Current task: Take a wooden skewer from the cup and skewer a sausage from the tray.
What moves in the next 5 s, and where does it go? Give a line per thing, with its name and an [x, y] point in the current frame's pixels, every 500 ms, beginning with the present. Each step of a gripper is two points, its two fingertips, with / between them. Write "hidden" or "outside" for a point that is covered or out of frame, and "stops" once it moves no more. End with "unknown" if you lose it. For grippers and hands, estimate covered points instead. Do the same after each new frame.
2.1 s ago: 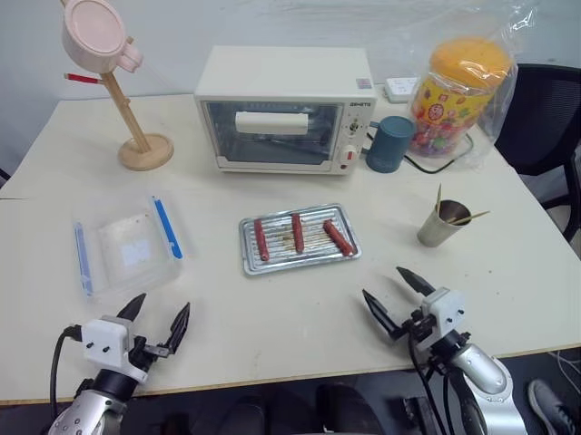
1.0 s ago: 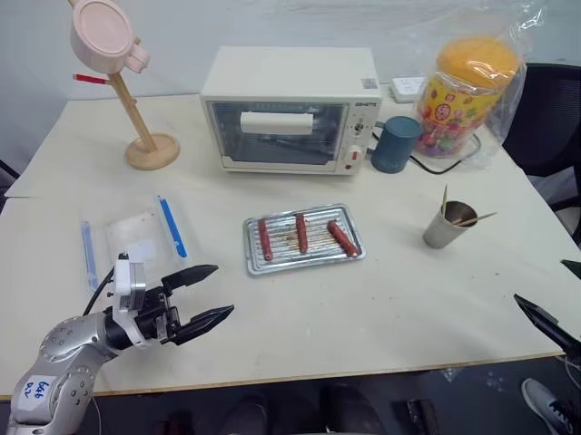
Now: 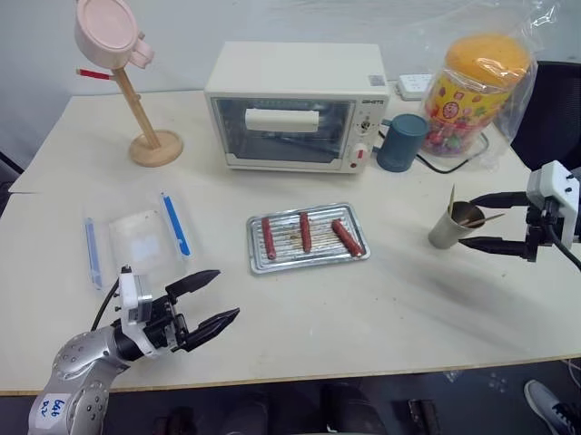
wooden skewer: [449, 213] [452, 217] [456, 223] [481, 188] [452, 158] [355, 191] [329, 206] [303, 221] [304, 218] [301, 219] [255, 241]
left gripper: [221, 271]/[240, 309] [224, 269]/[244, 306] [227, 266]/[249, 302] [231, 259]/[254, 294] [243, 248]/[264, 283] [258, 233]/[277, 269] [266, 223]/[287, 257] [274, 213]/[297, 245] [282, 226]/[288, 231] [286, 227]/[289, 231] [239, 250]/[243, 254]
right gripper: [458, 240]/[469, 201] [456, 230]/[463, 205] [457, 216]/[459, 207] [489, 169]/[490, 163] [469, 135]/[471, 128] [378, 167]/[380, 161] [352, 181]/[356, 176] [327, 195]/[331, 191] [328, 192]/[332, 188] [327, 190]/[331, 187] [337, 224]/[351, 208]

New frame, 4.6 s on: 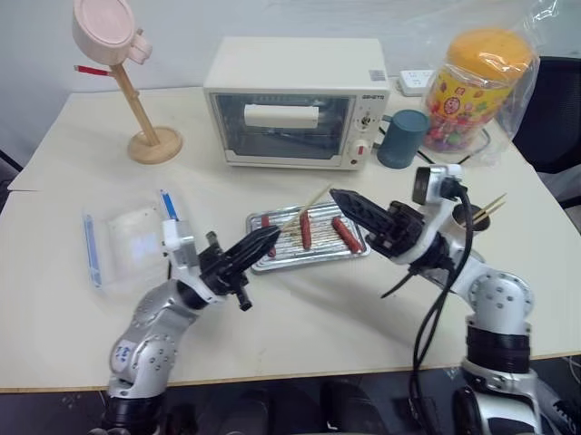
wooden skewer: [295, 218] [245, 246] [207, 268] [213, 264] [216, 262] [218, 260] [219, 259] [231, 277] [250, 291] [270, 293] [275, 292]
red sausage: [345, 237] [345, 237] [345, 237] [345, 237] [344, 237] [343, 238] [342, 239] [342, 250] [343, 264] [343, 275] [337, 280]
left gripper: [278, 227]/[281, 231] [230, 255]/[233, 259] [193, 277]/[197, 281] [202, 271]/[206, 275] [206, 270]/[209, 274] [208, 268]/[212, 271] [209, 266]/[213, 270] [220, 282]/[223, 286] [235, 291]/[237, 297] [250, 291]/[251, 297] [254, 291]/[256, 297]
right gripper: [330, 192]/[334, 189] [339, 232]/[355, 212] [344, 261]/[368, 229] [328, 243]/[350, 220] [327, 246]/[345, 223] [329, 243]/[342, 228] [330, 241]/[339, 231] [329, 254]/[334, 244] [330, 270]/[332, 259] [331, 283]/[333, 270] [326, 287]/[327, 275]

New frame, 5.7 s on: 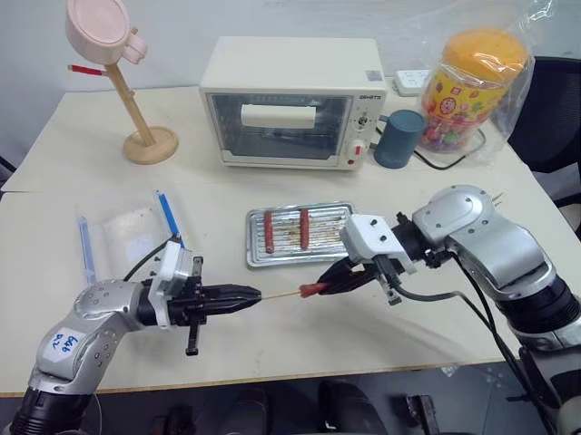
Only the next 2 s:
wooden skewer: [283, 294] [288, 288] [271, 284] [155, 218] [101, 212]
red sausage: [329, 285] [331, 279] [315, 271] [182, 184] [110, 178]
left gripper: [261, 292]/[261, 298] [267, 286]/[268, 292] [252, 284]/[254, 289] [143, 232]/[148, 235] [94, 227]/[99, 229]
right gripper: [319, 294]/[318, 281] [316, 300]/[311, 275] [331, 302]/[315, 250] [357, 265]/[368, 210] [353, 262]/[373, 208]

